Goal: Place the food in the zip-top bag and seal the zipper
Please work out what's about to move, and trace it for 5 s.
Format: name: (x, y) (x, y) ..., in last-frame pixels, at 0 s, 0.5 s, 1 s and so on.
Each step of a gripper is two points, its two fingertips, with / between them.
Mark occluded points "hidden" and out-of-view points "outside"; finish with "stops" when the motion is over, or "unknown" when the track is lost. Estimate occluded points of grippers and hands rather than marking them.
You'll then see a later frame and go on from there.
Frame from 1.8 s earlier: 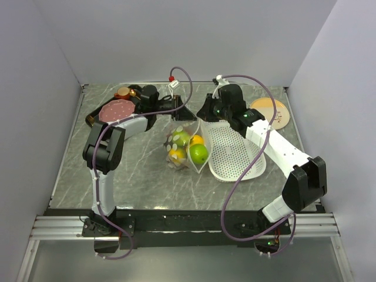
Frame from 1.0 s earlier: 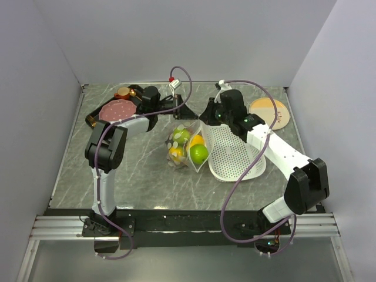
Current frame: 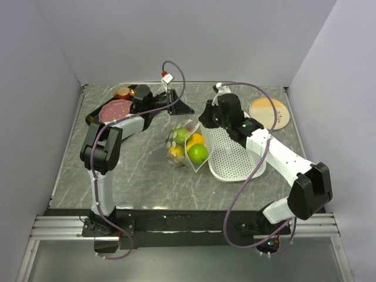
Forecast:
clear polka-dot zip-top bag of fruit: (188, 145) (187, 145) (187, 145) (185, 145) (180, 147) (173, 158) (176, 159) (184, 152) stops
robot's left gripper: (194, 112)/(194, 112) (200, 115)/(199, 116) (200, 118)/(199, 118) (191, 109)/(193, 109) (168, 112)/(171, 112) (153, 106)/(156, 105) (162, 111)/(165, 112) (177, 114)/(179, 115) (183, 118)/(184, 119) (186, 121)/(187, 122) (188, 119)/(188, 119)
robot's right gripper: (200, 119)/(201, 118) (200, 119)/(201, 119) (201, 119)/(202, 119) (201, 117)/(202, 117) (184, 117)/(185, 117) (165, 129)/(166, 129) (182, 124)/(183, 124) (186, 122)/(187, 122) (188, 120)/(189, 120) stops

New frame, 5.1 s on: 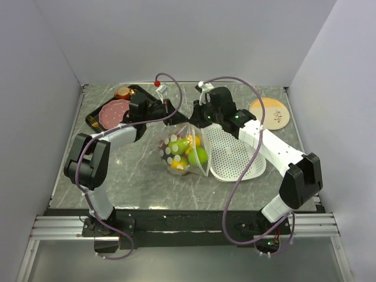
clear polka-dot zip-top bag of fruit: (185, 150) (185, 149) (185, 148) (185, 148) (186, 149) (185, 147) (184, 147) (183, 146) (179, 143) stops
robot's left gripper: (189, 119)/(189, 119) (187, 118)/(187, 118) (184, 116)/(184, 116) (184, 116)/(184, 116) (183, 117)/(183, 117) (178, 115)/(178, 115) (176, 115)/(176, 115) (172, 114)/(172, 114) (165, 110)/(165, 110) stops
robot's right gripper: (190, 121)/(191, 121) (192, 122)/(193, 121) (193, 126)/(194, 126) (195, 130)/(196, 130) (196, 132)/(197, 132) (195, 136)/(196, 136) (198, 139)/(199, 139) (200, 142)/(201, 142) (204, 147)/(205, 147) (204, 150)/(205, 150) (201, 152)/(209, 150)

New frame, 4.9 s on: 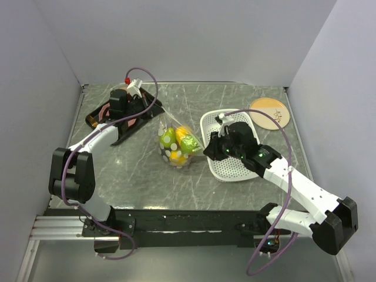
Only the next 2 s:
clear polka-dot zip-top bag of fruit: (177, 142) (182, 139) (184, 136) stops
robot's left gripper: (164, 110)/(164, 110) (158, 105)/(167, 106) (142, 105)/(158, 102) (125, 106)/(143, 102) (124, 111)/(143, 106)
robot's right gripper: (204, 152)/(207, 151) (204, 143)/(220, 141) (242, 120)/(259, 127) (261, 128)/(278, 139) (274, 128)/(289, 141)

